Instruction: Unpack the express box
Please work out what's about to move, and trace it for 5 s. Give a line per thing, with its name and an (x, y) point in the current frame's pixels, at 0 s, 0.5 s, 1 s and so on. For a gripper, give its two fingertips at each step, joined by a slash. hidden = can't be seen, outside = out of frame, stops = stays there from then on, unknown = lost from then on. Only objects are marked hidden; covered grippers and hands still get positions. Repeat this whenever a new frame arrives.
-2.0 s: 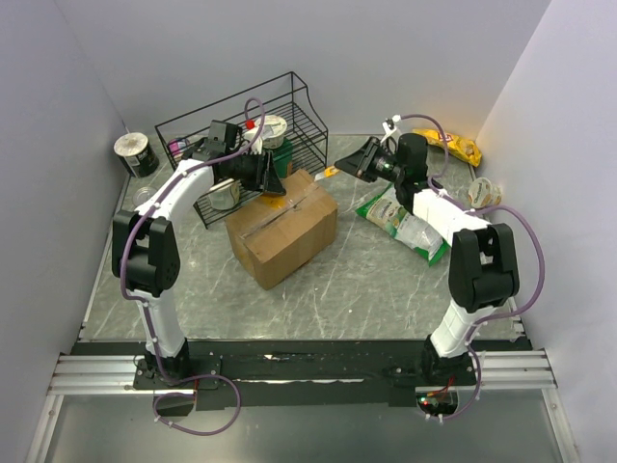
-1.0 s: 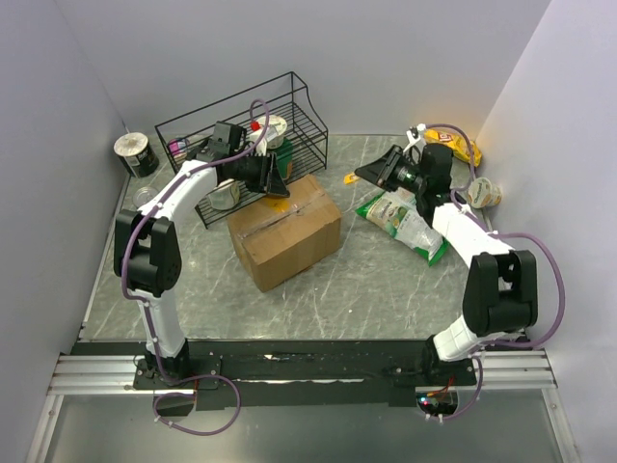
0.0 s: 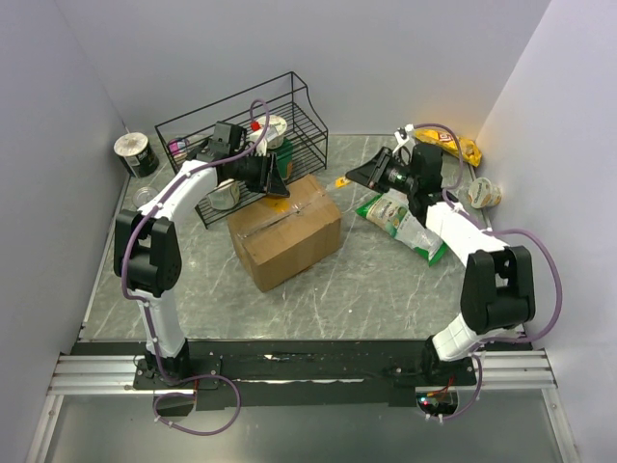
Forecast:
yellow utility knife: (351, 177) (355, 187) (357, 185) (353, 177) (348, 174) (349, 176) (351, 179) (351, 179) (355, 188) (358, 193) (347, 173)
robot's right gripper: (347, 175)/(349, 176) (351, 184)/(353, 185) (358, 191)/(360, 191) (349, 169)/(351, 170) (344, 172)/(346, 173) (347, 171)/(349, 171) (347, 177)/(350, 177) (348, 176)/(351, 176) (350, 184)/(353, 184) (356, 193)/(359, 193) (342, 167)/(345, 167)

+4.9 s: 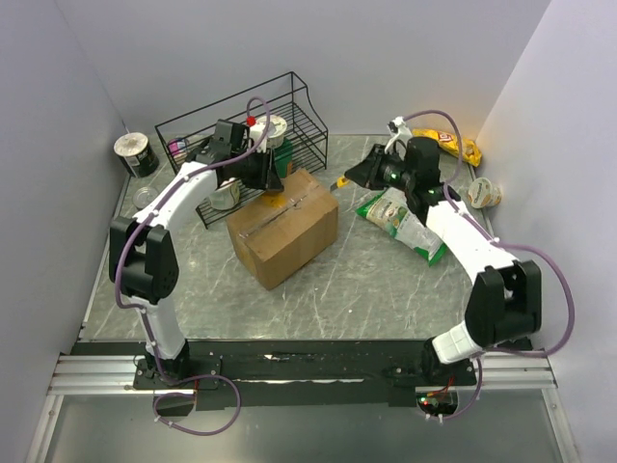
yellow utility knife: (350, 177) (340, 164) (336, 158) (334, 162) (334, 164) (337, 167) (344, 179) (353, 194) (358, 205) (373, 207) (375, 252)
robot's left gripper: (277, 187)/(283, 188) (276, 188)/(281, 188) (276, 188)/(281, 188) (276, 188)/(281, 188) (276, 188)/(281, 188) (277, 187)/(282, 188) (280, 188)/(285, 189) (287, 191)/(290, 192) (289, 191)/(291, 191) (287, 188)/(289, 188) (289, 189)/(302, 197)
robot's right gripper: (346, 173)/(349, 173) (336, 160)/(338, 160) (333, 154)/(335, 154) (330, 158)/(332, 158) (329, 160)/(332, 160) (332, 164)/(335, 163) (340, 176)/(343, 175) (348, 191)/(351, 191) (354, 204)/(357, 203) (367, 209)/(370, 208) (374, 246)/(375, 242)

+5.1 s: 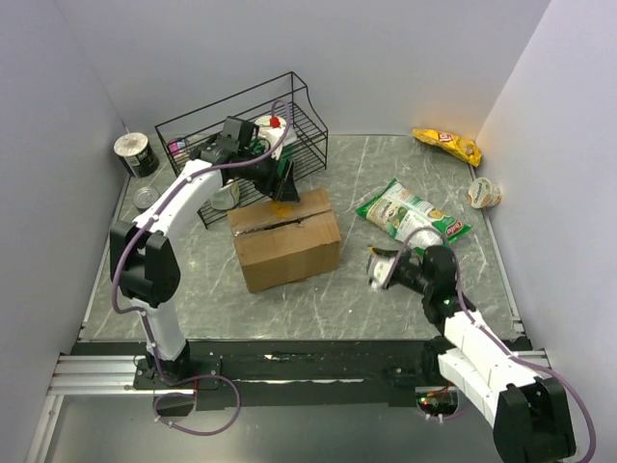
cardboard box: (285, 240) (285, 240) (285, 240) (285, 240) (286, 240) (289, 240) (297, 242) (300, 241) (301, 240) (302, 239) (307, 241)
yellow utility knife: (374, 262) (358, 286) (356, 296) (356, 296) (356, 296) (356, 296) (356, 296) (356, 296) (356, 296) (356, 296) (356, 302)
robot's left gripper: (286, 189)/(300, 199) (271, 195)/(284, 211) (266, 199)/(277, 219) (269, 202)/(279, 227) (268, 203)/(275, 224) (272, 198)/(272, 198) (279, 201)/(279, 201) (285, 199)/(285, 199) (285, 197)/(285, 197) (284, 196)/(284, 196) (289, 200)/(289, 200)
robot's right gripper: (370, 253)/(372, 249) (362, 293)/(361, 267) (371, 275)/(378, 239) (316, 213)/(336, 188) (308, 226)/(328, 207) (312, 230)/(331, 208) (315, 240)/(315, 203) (310, 248)/(299, 221) (314, 259)/(304, 238) (316, 255)/(311, 243) (344, 288)/(340, 278)

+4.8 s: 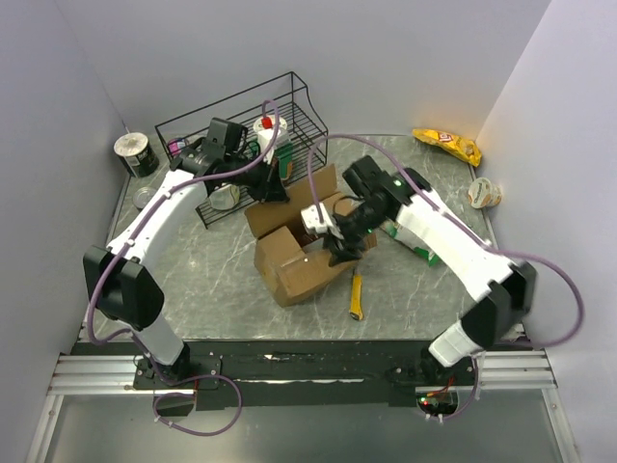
yellow utility knife: (356, 296) (356, 309) stops
brown and white carton: (310, 241) (312, 241) (314, 241) (315, 241) (316, 240) (317, 240) (317, 242) (315, 244) (313, 226) (334, 189) (368, 196)
pink cylindrical item: hidden hidden hidden (326, 257) (327, 256) (328, 256) hidden hidden (324, 250) hidden (312, 245)
robot's right gripper: (329, 267)/(324, 254) (351, 297)/(347, 286) (347, 258)/(349, 232) (313, 234)/(315, 222) (335, 271)/(335, 259) (334, 269)/(334, 254) (324, 258)/(321, 239) (320, 261)/(314, 244) (317, 236)/(317, 236) (328, 190)/(328, 190) (385, 183)/(385, 183)

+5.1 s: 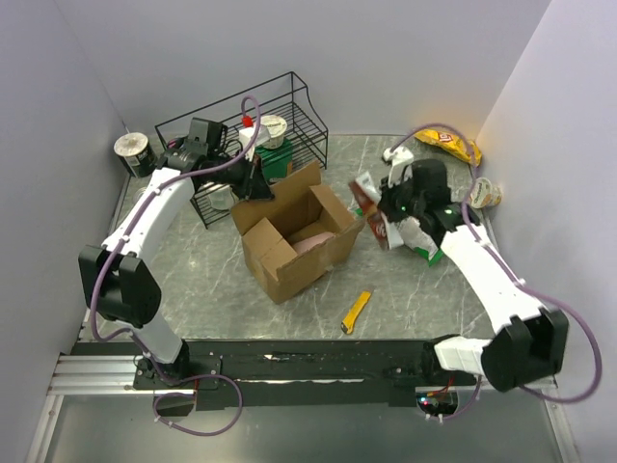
brown and white carton: (374, 211) (374, 237) (374, 247) stops
long black box: hidden hidden hidden (305, 258) (307, 257) (308, 259) hidden hidden (312, 218) (385, 187) (398, 229)
robot's right gripper: (380, 205)/(380, 205) (350, 177)/(363, 167) (325, 257)/(325, 244) (331, 271)/(330, 256) (310, 240)/(308, 224) (308, 267)/(299, 248) (302, 278)/(293, 260) (304, 272)/(300, 261) (316, 225)/(317, 211) (390, 198)/(400, 192) (399, 239)/(409, 236)

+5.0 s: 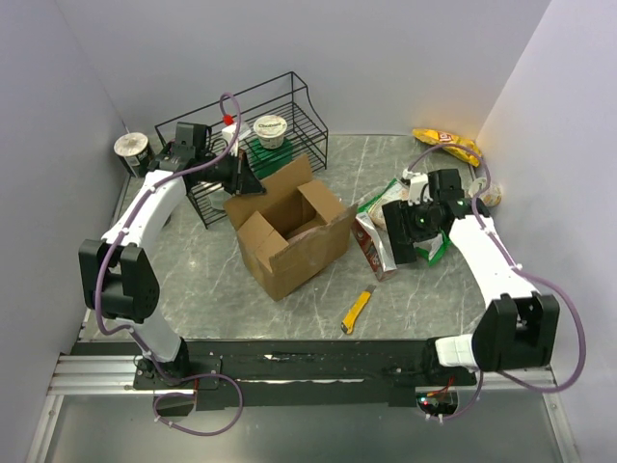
cardboard box: (290, 231) (290, 231) (293, 234) (298, 236) (301, 235) (300, 235) (298, 234) (300, 237) (302, 239) (308, 245) (308, 243)
long black box: (399, 232) (392, 251) stops
pink cylindrical item: (307, 237) (306, 238) (307, 239) (310, 249) (316, 255) (317, 256) hidden (318, 259) (319, 260) (314, 255) hidden
robot's left gripper: (266, 190)/(266, 190) (267, 191)/(267, 191) (271, 191)/(271, 191) (280, 198)/(280, 198) (283, 199)/(283, 199) (285, 203)/(285, 203) (282, 196)/(282, 196) (282, 198)/(282, 198) (281, 199)/(281, 199) (290, 209)/(290, 209) (289, 206)/(289, 206)
robot's right gripper: (399, 240)/(409, 237) (392, 194)/(410, 188) (300, 210)/(302, 203) (339, 272)/(338, 259) (312, 250)/(307, 231) (320, 274)/(308, 251) (312, 265)/(304, 248) (312, 214)/(312, 214) (310, 228)/(310, 218) (318, 265)/(316, 247) (311, 265)/(302, 243)

